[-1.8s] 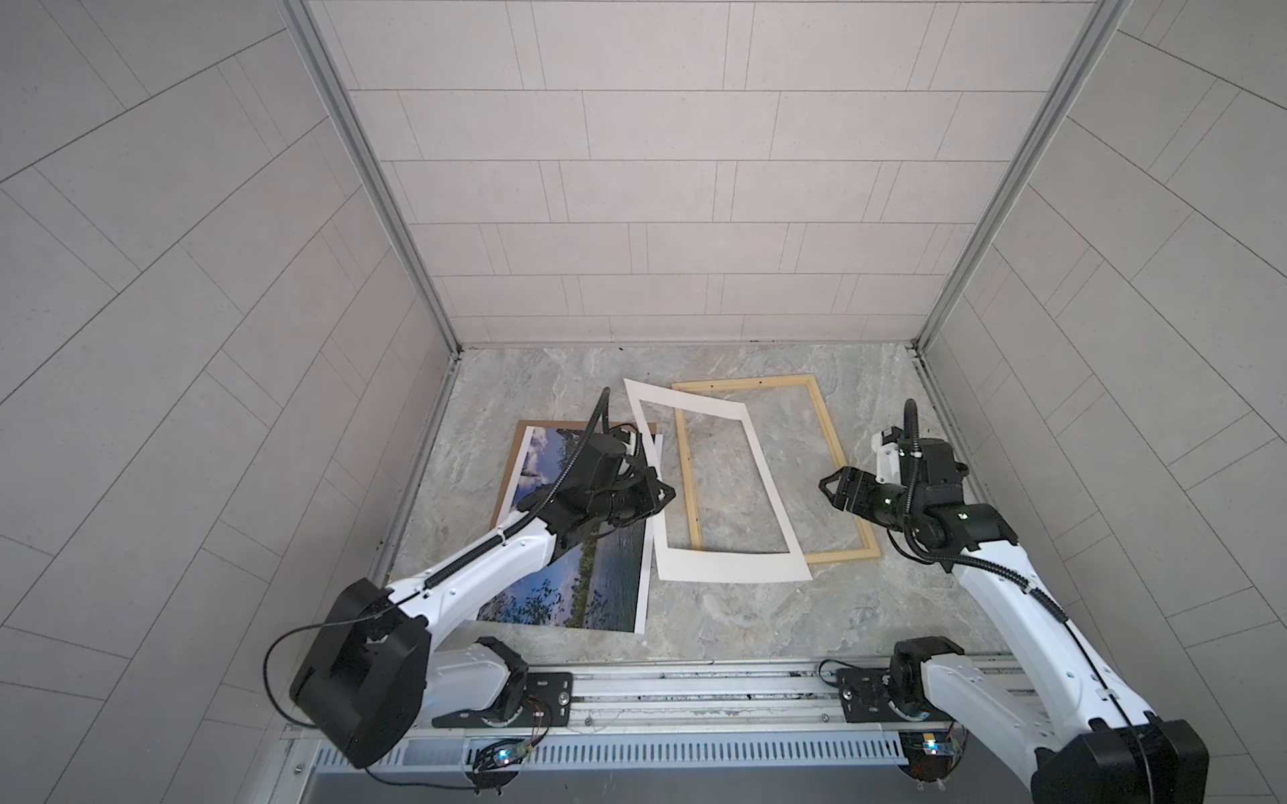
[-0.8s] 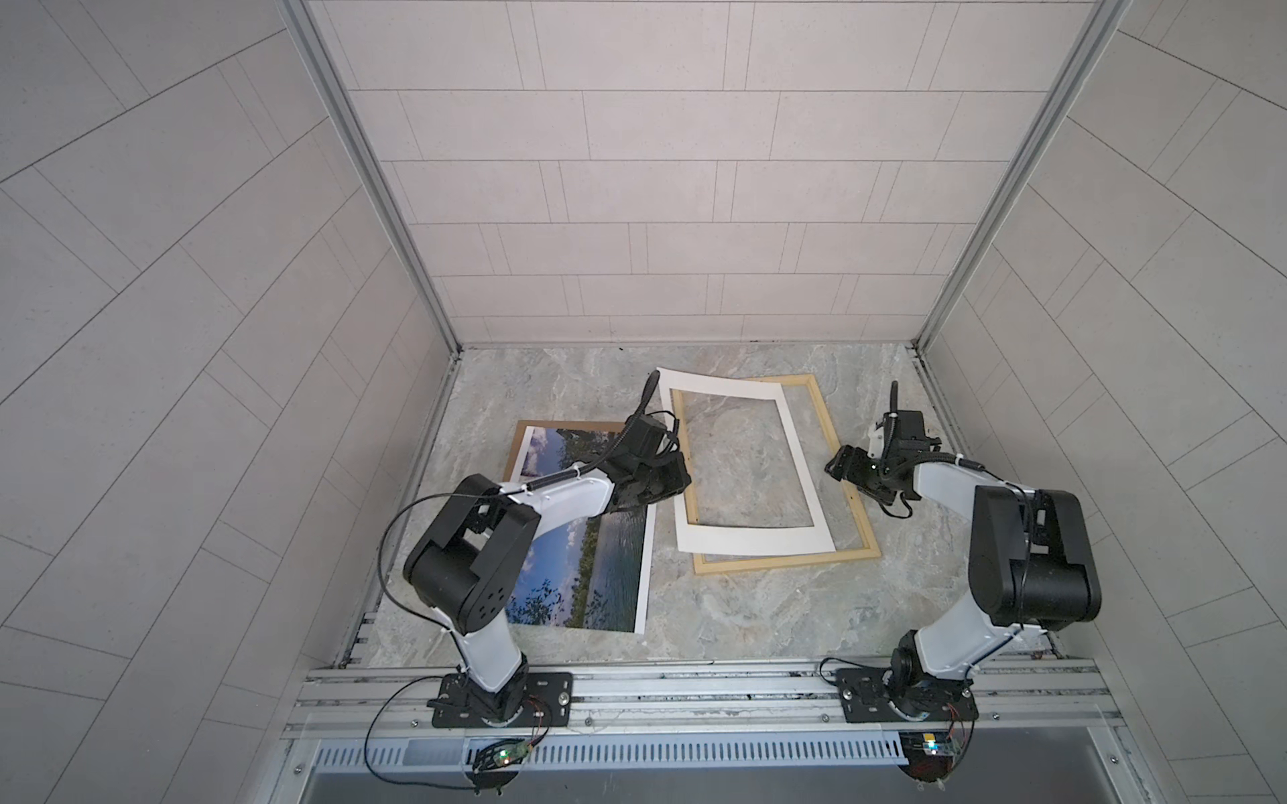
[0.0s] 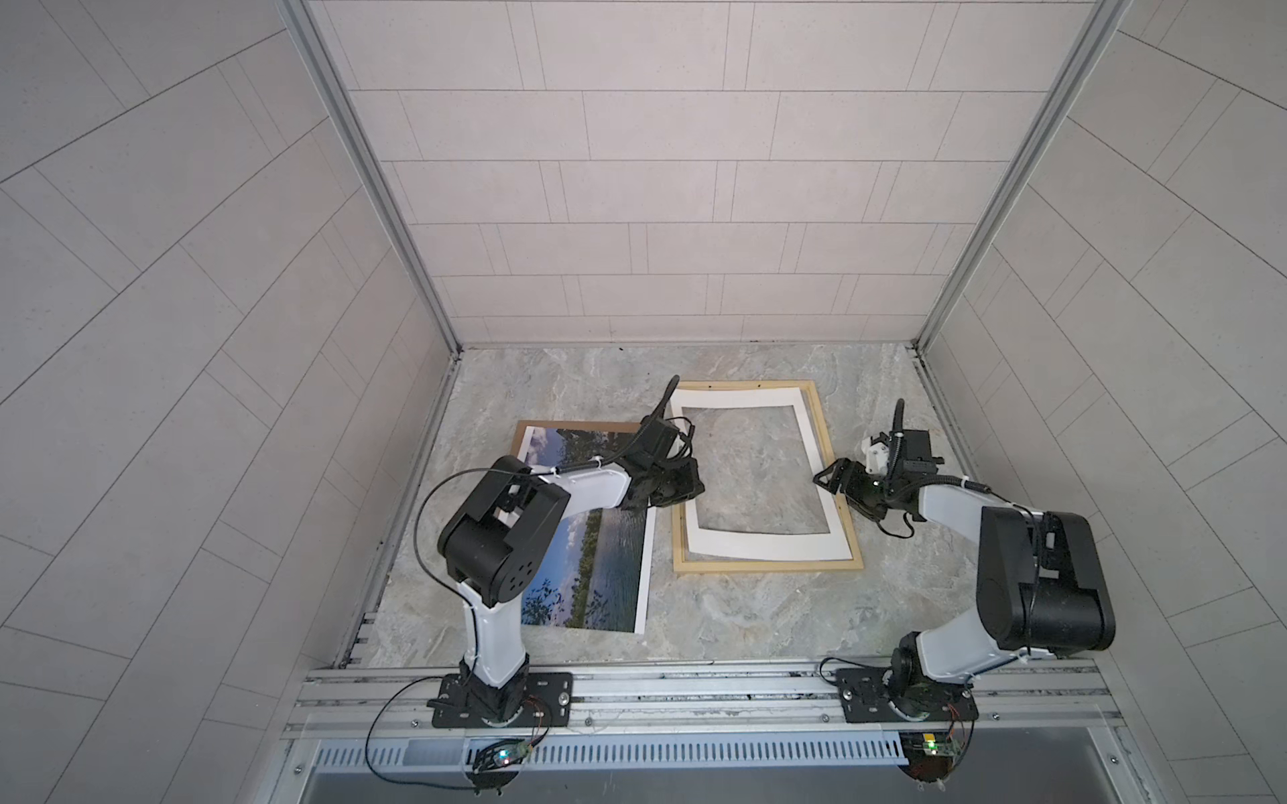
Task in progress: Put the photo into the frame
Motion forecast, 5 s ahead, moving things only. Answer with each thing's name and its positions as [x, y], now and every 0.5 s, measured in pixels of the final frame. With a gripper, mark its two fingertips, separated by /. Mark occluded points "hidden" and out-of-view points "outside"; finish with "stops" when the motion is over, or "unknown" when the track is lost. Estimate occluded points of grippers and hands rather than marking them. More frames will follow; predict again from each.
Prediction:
left gripper: [706, 486]/[702, 492] [704, 488]/[700, 494] [698, 484]/[694, 490] [700, 488]/[696, 494] [705, 487]/[700, 494] [704, 487]/[698, 493] [687, 488]/[681, 496] [656, 514]/[650, 522] [618, 557]/[609, 565] [584, 596]/[574, 604] [582, 611]/[569, 619]
right gripper: [812, 478]/[820, 486] [812, 480]/[820, 488] [812, 480]/[820, 488] [810, 480]/[818, 488] [809, 482]/[817, 490] [808, 482]/[816, 490] [808, 485]/[817, 494] [777, 509]/[787, 519] [700, 561]/[708, 571] [633, 607]/[644, 617] [617, 614]/[637, 628]

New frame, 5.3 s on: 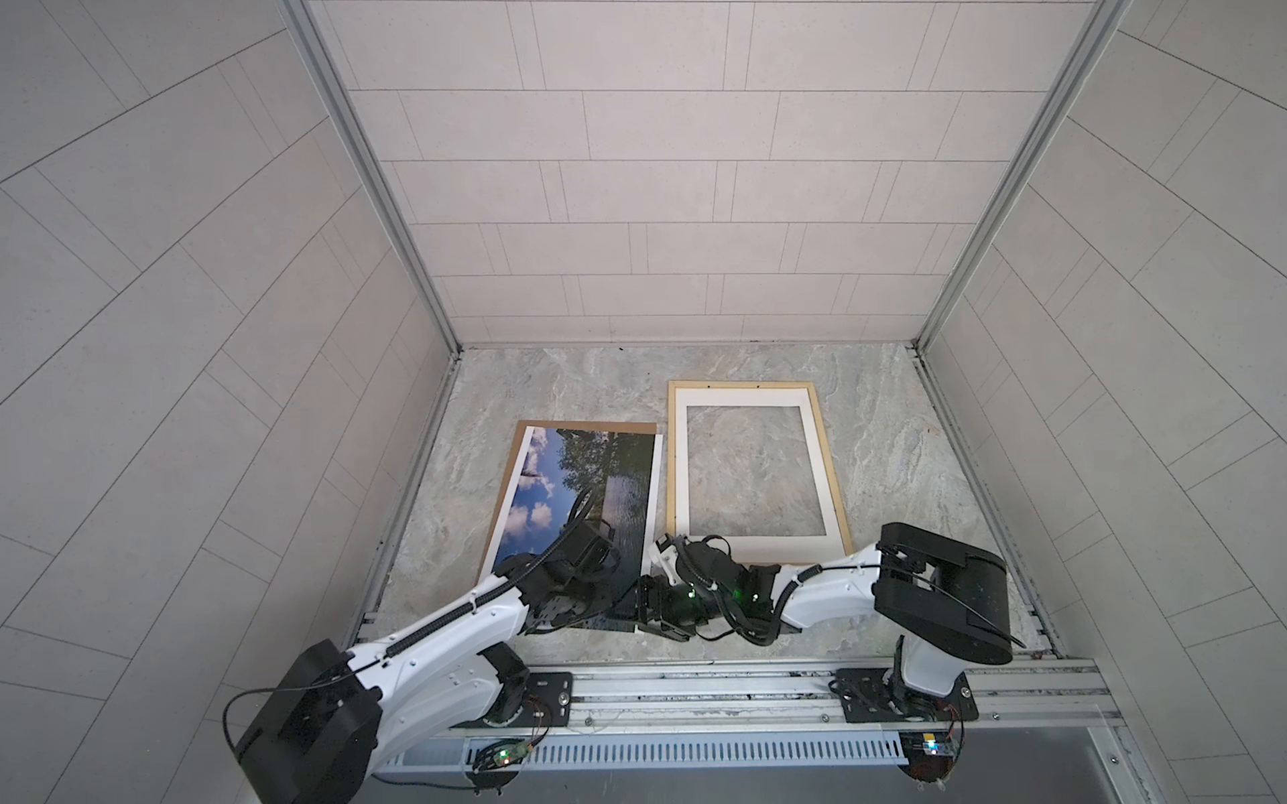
left gripper: [591, 611]/[577, 619] [591, 611]/[577, 619] [594, 611]/[580, 619] [597, 611]/[583, 619] [600, 610]/[586, 618] [604, 582]/[591, 591] [623, 499]/[611, 511] [648, 460]/[635, 471] [652, 469]/[640, 477] [647, 476]/[636, 482] [644, 478]/[636, 484]
right gripper: [609, 609]/[636, 625] [613, 613]/[636, 625] [612, 604]/[637, 619] [610, 594]/[635, 607] [612, 591]/[629, 602] [622, 591]/[634, 601] [633, 591]/[643, 603] [637, 592]/[649, 607] [637, 594]/[650, 610] [636, 596]/[649, 612] [625, 603]/[644, 624]

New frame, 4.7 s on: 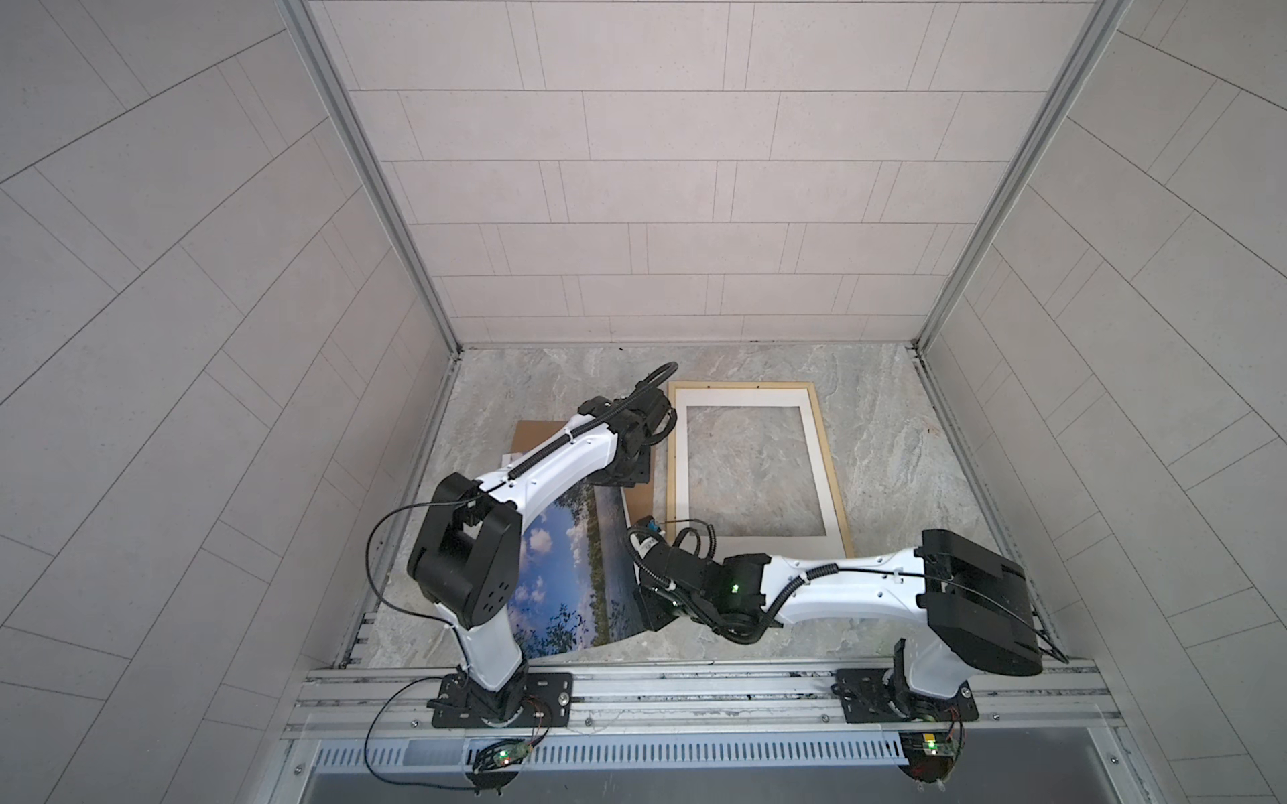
landscape photo: [569, 539] [565, 535] [587, 517] [707, 413] [808, 412] [771, 486] [764, 483] [757, 473] stops
left gripper: [646, 478]/[636, 484] [643, 478]/[636, 484] [631, 444]/[623, 452] [697, 373]/[695, 379] [750, 357]/[746, 363] [715, 437]/[711, 443] [702, 441]/[698, 447] stops
right gripper: [636, 597]/[647, 613] [617, 607]/[641, 631] [758, 494]/[788, 533] [827, 455]/[851, 483] [872, 439]/[887, 466] [852, 468]/[870, 492] [841, 478]/[854, 499] [832, 490]/[843, 505] [826, 497]/[837, 511] stops

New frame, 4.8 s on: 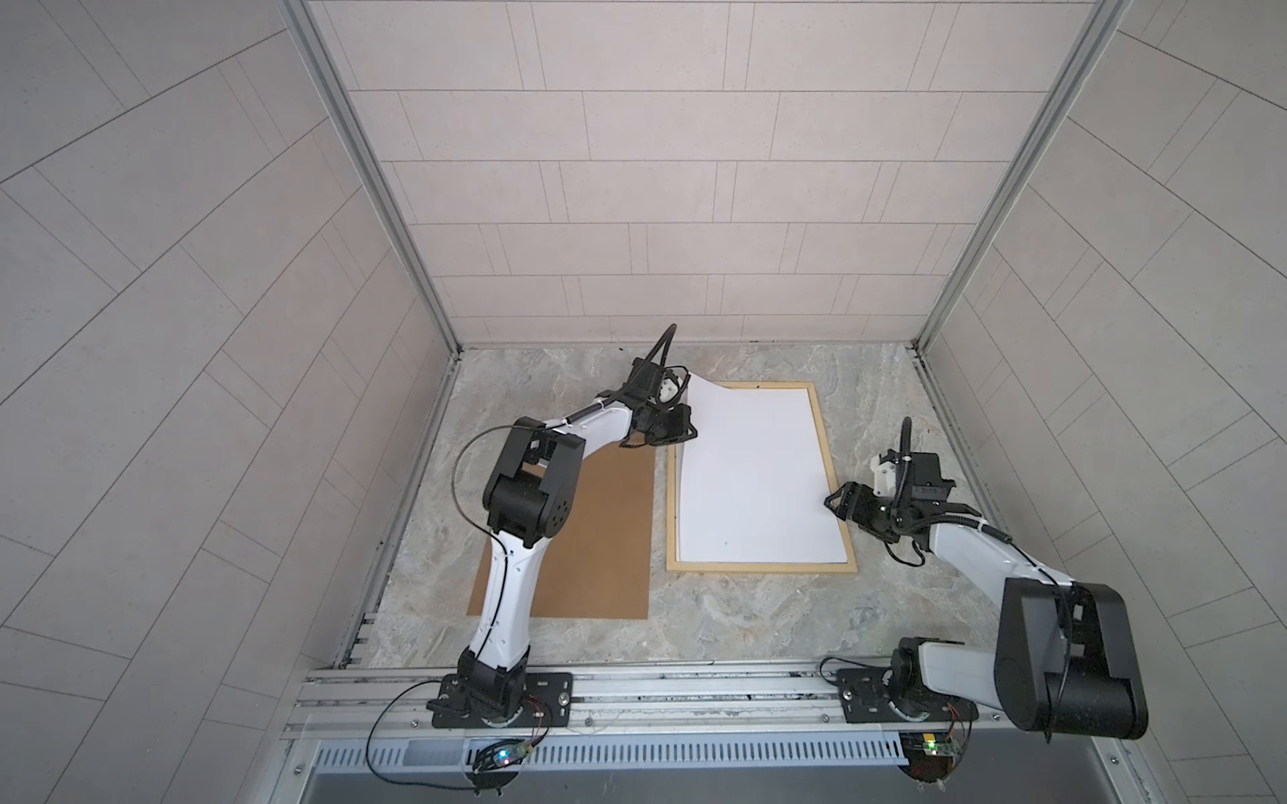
left gripper: [698, 432]/[694, 438] [698, 435]/[694, 441] [698, 438]/[694, 444] [696, 438]/[692, 444] [685, 438]/[679, 446] [633, 451]/[623, 461] [573, 468]/[558, 480] [529, 475]/[511, 490] [522, 471]/[502, 489] stops
right gripper: [823, 500]/[834, 515] [822, 501]/[834, 515] [821, 502]/[833, 516] [820, 503]/[833, 517] [820, 499]/[833, 515] [763, 496]/[777, 512] [692, 492]/[707, 510] [630, 482]/[645, 497] [621, 490]/[635, 500] stops

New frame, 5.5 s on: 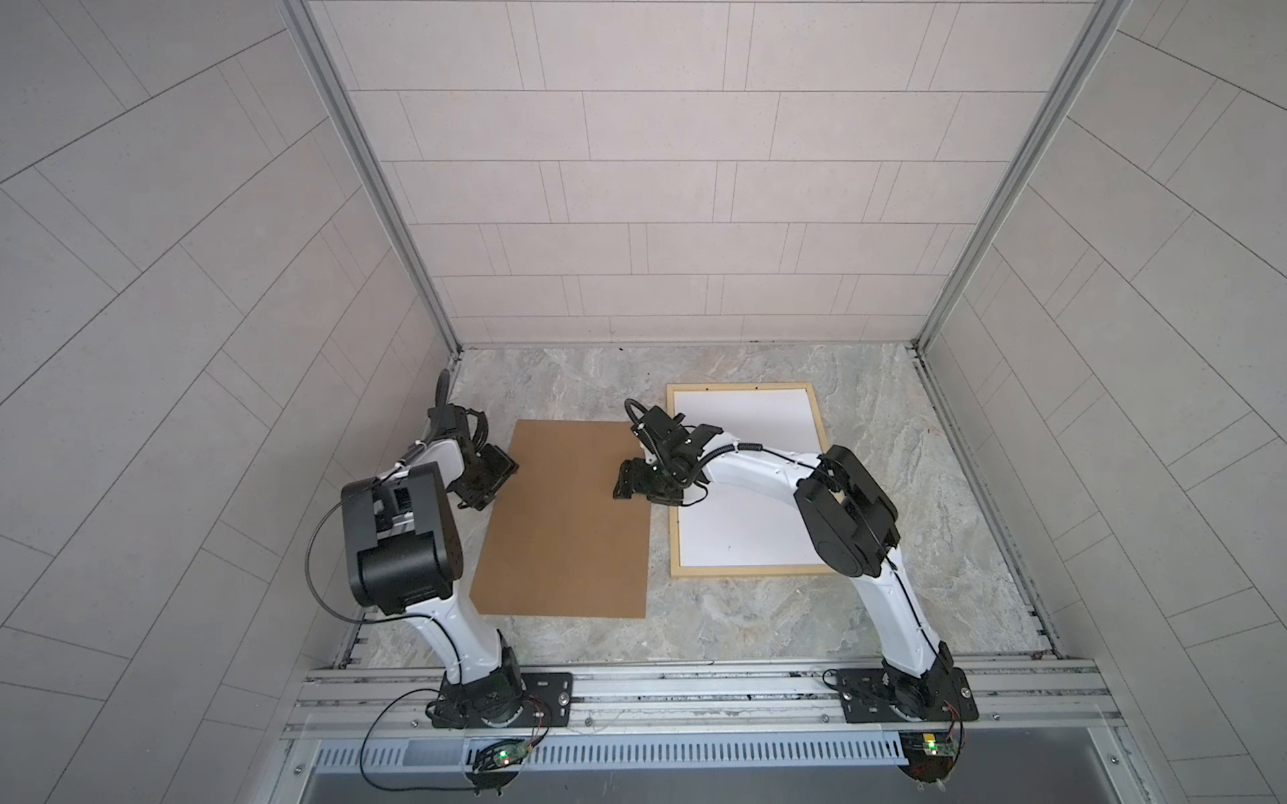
brown backing board: [571, 515] [573, 511] [569, 500] [576, 502] [577, 499] [576, 494] [591, 500] [608, 517] [654, 499] [666, 481] [667, 457]
left gripper: [519, 466]/[499, 488] [519, 468]/[499, 488] [517, 470]/[497, 490] [527, 484]/[505, 504] [535, 483]/[513, 505] [542, 481]/[520, 505] [562, 492]/[542, 517] [567, 496]/[547, 522] [569, 464]/[549, 489] [605, 453]/[591, 467] [613, 451]/[606, 458]
right gripper: [613, 492]/[627, 498] [617, 482]/[647, 494] [611, 454]/[646, 472] [616, 444]/[646, 466] [621, 436]/[641, 459] [615, 426]/[630, 453] [607, 445]/[640, 475] [631, 472]/[651, 483] [683, 457]/[691, 461] [707, 437]/[713, 443] [718, 415]/[724, 421]

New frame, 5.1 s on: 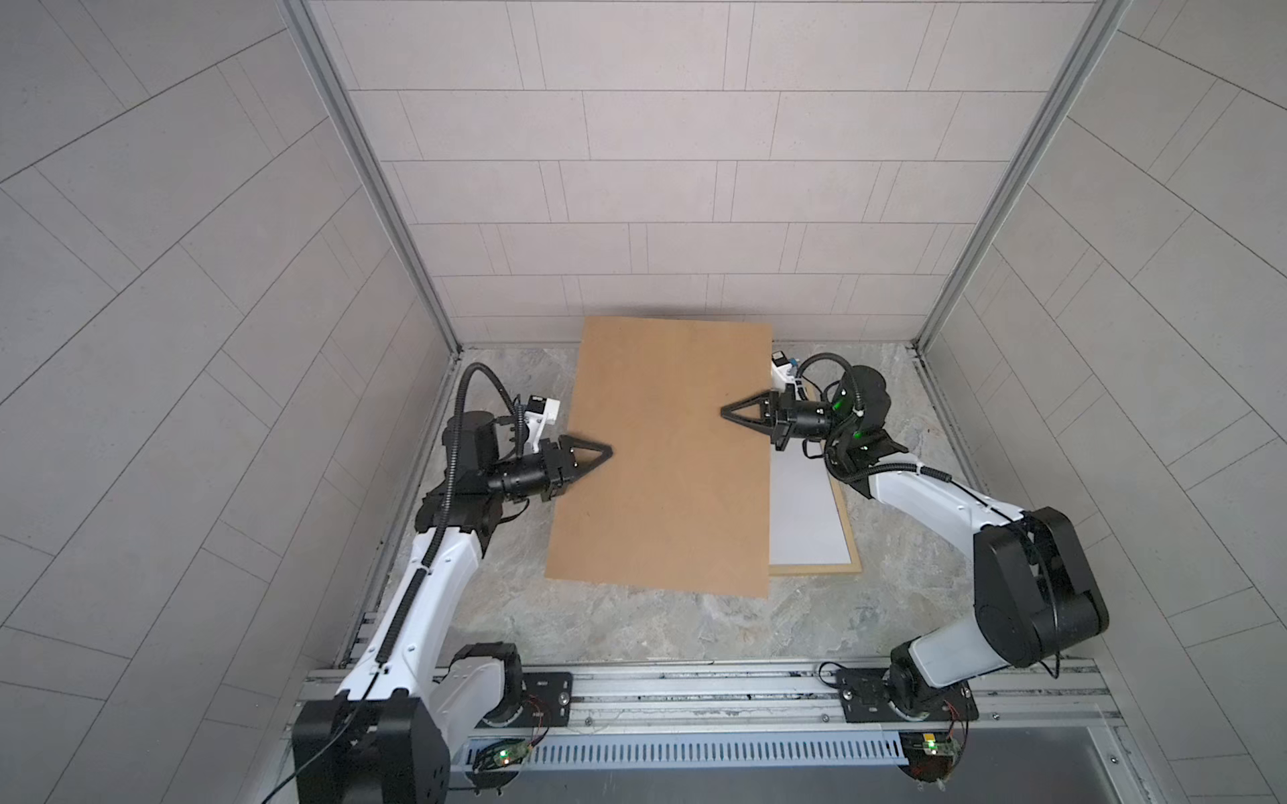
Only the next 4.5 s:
wooden picture frame: [758, 476] [758, 476] [758, 476] [758, 476] [758, 476] [758, 476] [753, 476] [734, 475] stops
landscape photo: [758, 474] [758, 474] [758, 474] [758, 474] [758, 474] [758, 474] [753, 474] [734, 474] stops
brown backing board: [668, 452] [689, 482] [700, 495] [698, 467] [694, 436] [687, 434] [677, 444] [674, 458] [692, 457] [714, 454]
left gripper: [613, 450]/[607, 456] [624, 459]/[618, 465] [629, 461]/[623, 467] [632, 431]/[626, 439] [635, 401]/[629, 408] [633, 400]/[627, 406] [625, 407]/[619, 413] [624, 418]/[618, 424] [644, 417]/[638, 423] [669, 413]/[663, 419]
right gripper: [720, 410]/[726, 416] [738, 440]/[743, 445] [748, 449]/[754, 454] [779, 429]/[796, 446] [817, 442]/[831, 458] [818, 469]/[830, 476] [805, 471]/[819, 477] [783, 472]/[797, 478] [789, 471]/[804, 479] [802, 469]/[819, 480]

